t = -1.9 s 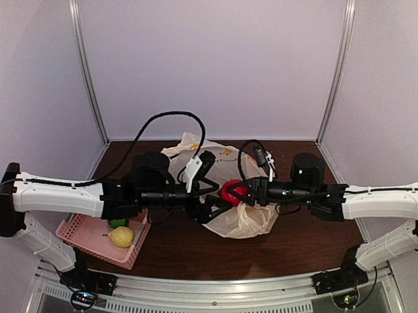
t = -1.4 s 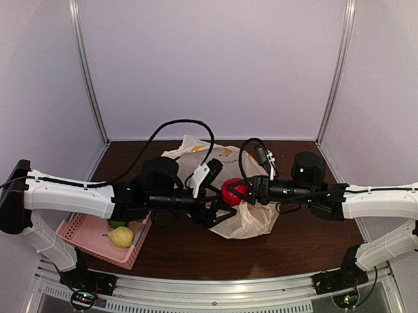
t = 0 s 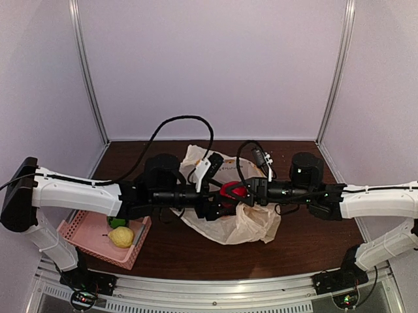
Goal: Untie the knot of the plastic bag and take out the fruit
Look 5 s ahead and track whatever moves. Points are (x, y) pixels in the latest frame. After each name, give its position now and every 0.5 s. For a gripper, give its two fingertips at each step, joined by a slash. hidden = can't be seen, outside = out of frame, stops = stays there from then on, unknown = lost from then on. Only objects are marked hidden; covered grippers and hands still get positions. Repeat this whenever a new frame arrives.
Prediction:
red pomegranate: (233, 194) (220, 193) (172, 158) (134, 165) (104, 185) hidden hidden (85, 220) stops
white plastic bag: (227, 196) (228, 200) (221, 199) (219, 200) (220, 203) (221, 203) (221, 202) (222, 202) (223, 202) (223, 201) (222, 196)
robot's left gripper: (228, 189)/(238, 203) (216, 188)/(225, 201) (171, 154)/(179, 161) (126, 166)/(139, 164) (95, 191)/(110, 184) (88, 211)/(103, 201) (88, 214)/(106, 202) (85, 203)/(106, 191) (134, 166)/(148, 169) (179, 157)/(192, 166) (195, 163)/(199, 167)
robot's right gripper: (225, 190)/(233, 189) (240, 181)/(254, 176) (258, 172)/(276, 166) (255, 181)/(274, 175) (258, 182)/(263, 180) (258, 180)/(260, 180) (259, 179)/(260, 179) (260, 179)/(260, 179) (263, 178)/(263, 178) (261, 174)/(261, 174) (250, 165)/(250, 165)

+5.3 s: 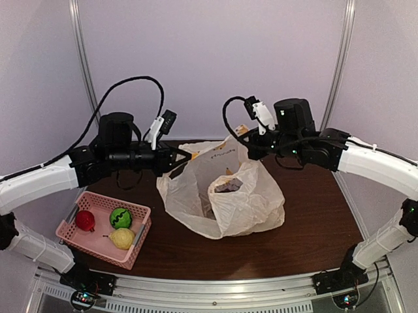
white plastic bag: (221, 189) (223, 203) (223, 206) (225, 213) (229, 221) (228, 217) (228, 214) (225, 211) (225, 207) stops
bunch of purple grapes: (229, 190) (227, 202) (226, 203) (227, 207) (230, 211) (227, 206) (224, 204) (223, 203) (221, 198) (221, 192) (222, 191)
red-orange fruit: hidden (227, 222) (229, 222) (232, 222) (236, 223) (240, 221) (240, 219) (238, 217) hidden (237, 210) hidden
robot's left gripper: (191, 157)/(191, 157) (189, 183)/(189, 183) (188, 178)/(188, 178) (185, 177)/(185, 177) (181, 186)/(181, 186) (186, 194)/(186, 194) (189, 196)/(189, 196) (188, 197)/(188, 197) (185, 196)/(185, 196) (186, 184)/(186, 184) (183, 180)/(183, 180)
robot's right gripper: (241, 138)/(241, 138) (235, 149)/(250, 143) (226, 160)/(241, 150) (213, 210)/(229, 201) (241, 245)/(262, 231) (229, 210)/(254, 201) (219, 206)/(242, 196) (219, 206)/(237, 198) (226, 199)/(226, 199) (223, 193)/(224, 192) (228, 200)/(228, 199)

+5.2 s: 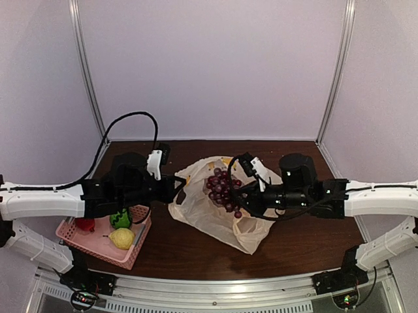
bunch of purple grapes: (223, 190) (213, 178) (186, 184) (142, 206) (120, 217) (119, 217) (118, 222) (120, 227) (123, 229) (127, 225) (127, 224)
yellow pear: (121, 238) (121, 238) (121, 238) (121, 238) (120, 239) (120, 239) (120, 242) (118, 249) stops
robot's left gripper: (184, 181)/(184, 181) (157, 161)/(180, 164) (123, 148)/(144, 148) (101, 154)/(123, 157) (93, 152)/(116, 154) (92, 153)/(116, 154) (92, 153)/(116, 154) (93, 153)/(116, 155) (103, 153)/(125, 158) (106, 174)/(120, 174) (114, 193)/(121, 192)
robot's right gripper: (229, 196)/(230, 196) (231, 180)/(231, 180) (185, 196)/(186, 195) (136, 213)/(137, 212) (128, 226)/(129, 225) (121, 218)/(122, 217) (119, 227)/(133, 211) (114, 224)/(130, 205) (111, 221)/(130, 200) (123, 209)/(141, 198) (121, 208)/(140, 197)

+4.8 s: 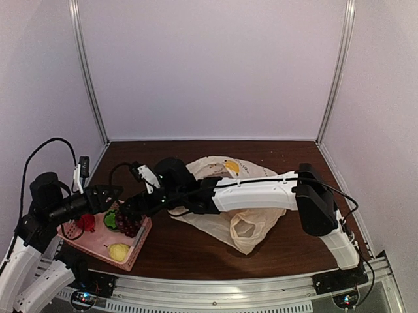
robot's left gripper: (113, 189)/(122, 188) (120, 198)/(123, 198) (125, 201)/(127, 200) (123, 203)/(129, 201) (123, 204)/(129, 201) (124, 204)/(130, 202) (123, 203)/(129, 200) (113, 186)/(124, 184) (129, 172)/(141, 174) (175, 179)/(186, 184) (192, 179)/(192, 179)
robot's right gripper: (122, 208)/(140, 197) (122, 207)/(140, 197) (124, 208)/(142, 198) (125, 205)/(144, 196) (125, 201)/(143, 193) (125, 203)/(143, 195) (122, 201)/(140, 192) (128, 182)/(151, 170) (172, 180)/(198, 165) (204, 192)/(225, 181) (211, 201)/(226, 192)

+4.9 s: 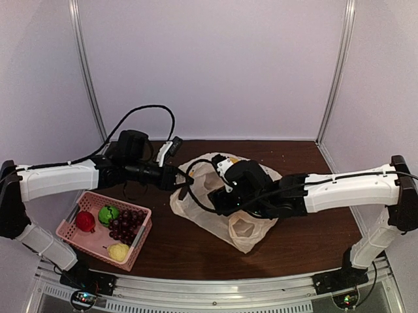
white plastic bag: (228, 200) (229, 201) (232, 208) (234, 208) (235, 205) (235, 205) (235, 206) (234, 205) (227, 208) (220, 212) (213, 215)
red-orange fruit: hidden hidden (245, 207) (244, 208) (239, 208) (239, 208) (241, 209) (243, 206) (239, 209) (236, 211) (232, 213)
robot's left gripper: (189, 180)/(193, 181) (190, 170)/(190, 170) (180, 187)/(180, 187) (194, 214)/(194, 214) (203, 217)/(203, 217) (205, 216)/(205, 216) (205, 215)/(205, 215) (198, 206)/(198, 206) (180, 203)/(180, 203) (166, 202)/(167, 203) (171, 157)/(191, 168)
robot's right gripper: (209, 196)/(227, 187) (218, 210)/(229, 202) (249, 214)/(265, 205) (243, 195)/(265, 189) (237, 193)/(260, 189) (232, 197)/(255, 198) (233, 200)/(251, 202) (234, 185)/(246, 187) (238, 182)/(249, 183) (249, 175)/(261, 177) (219, 189)/(231, 186)

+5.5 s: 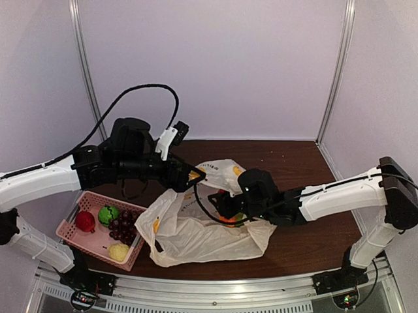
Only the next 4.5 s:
white plastic bag: (206, 218) (205, 222) (204, 225) (205, 227) (206, 229) (210, 226) (204, 226) (196, 228) stops
red-orange fruit: (229, 215) (229, 218) (229, 222) (228, 227) (228, 231) (231, 228) (218, 236) (206, 236) (204, 235) (203, 234)
robot's left gripper: (185, 163)/(204, 176) (189, 169)/(200, 177) (194, 179)/(198, 181) (195, 179)/(195, 179) (194, 179)/(194, 179) (199, 175)/(199, 175) (188, 169)/(188, 169) (196, 174)/(196, 174) (178, 174)/(178, 174) (175, 172)/(175, 172)
robot's right gripper: (210, 198)/(221, 192) (209, 203)/(219, 196) (210, 208)/(221, 200) (210, 208)/(221, 201) (204, 223)/(214, 213) (211, 211)/(222, 202) (198, 231)/(207, 222) (184, 238)/(192, 230) (185, 232)/(193, 227) (189, 237)/(203, 223)

